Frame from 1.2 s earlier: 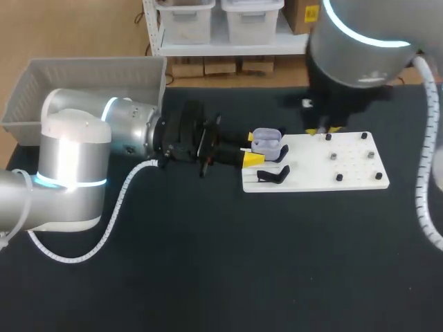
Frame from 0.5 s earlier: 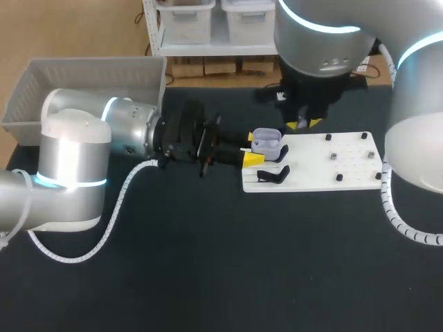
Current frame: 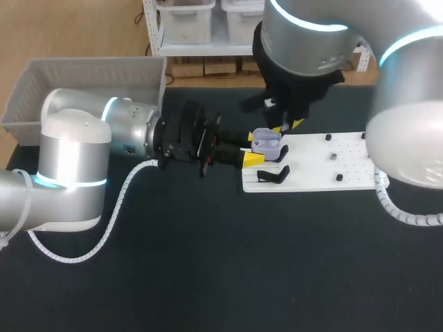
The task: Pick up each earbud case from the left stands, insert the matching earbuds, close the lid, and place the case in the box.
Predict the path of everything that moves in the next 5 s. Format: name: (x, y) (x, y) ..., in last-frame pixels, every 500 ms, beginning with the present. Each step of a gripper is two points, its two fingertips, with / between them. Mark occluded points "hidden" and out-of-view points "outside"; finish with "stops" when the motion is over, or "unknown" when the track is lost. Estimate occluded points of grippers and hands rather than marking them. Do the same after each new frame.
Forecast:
purple earbud: (285, 128) (271, 132) (261, 134) (259, 135) (259, 135) (258, 136) (259, 135) (260, 134) (260, 136) (260, 138) (260, 140)
robot's right gripper: (280, 128)/(289, 125) (264, 131)/(273, 128) (256, 137)/(265, 134) (256, 138)/(265, 135) (256, 138)/(265, 135) (255, 139)/(264, 136) (256, 139)/(265, 136) (257, 138)/(265, 135) (256, 139)/(265, 136) (249, 142)/(268, 135) (260, 114)/(311, 105)

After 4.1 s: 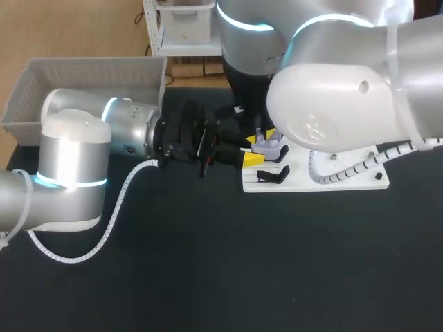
purple earbud case: (267, 145) (267, 145) (267, 145) (267, 145) (267, 146) (267, 148) (260, 144) (229, 121) (199, 98) (163, 74) (139, 58)
robot's left gripper: (266, 147)/(264, 157) (266, 147)/(264, 157) (266, 147)/(264, 157) (266, 147)/(264, 157) (266, 147)/(264, 157) (266, 147)/(264, 157) (266, 147)/(264, 157) (266, 146)/(264, 156) (222, 110)/(222, 119) (145, 71)/(148, 78) (122, 56)/(127, 62)
robot's right gripper: (256, 139)/(264, 137) (245, 142)/(270, 133) (267, 106)/(319, 100) (283, 99)/(333, 95) (276, 113)/(323, 109) (272, 130)/(319, 125) (275, 133)/(324, 127) (293, 100)/(353, 93) (314, 107)/(377, 101) stops

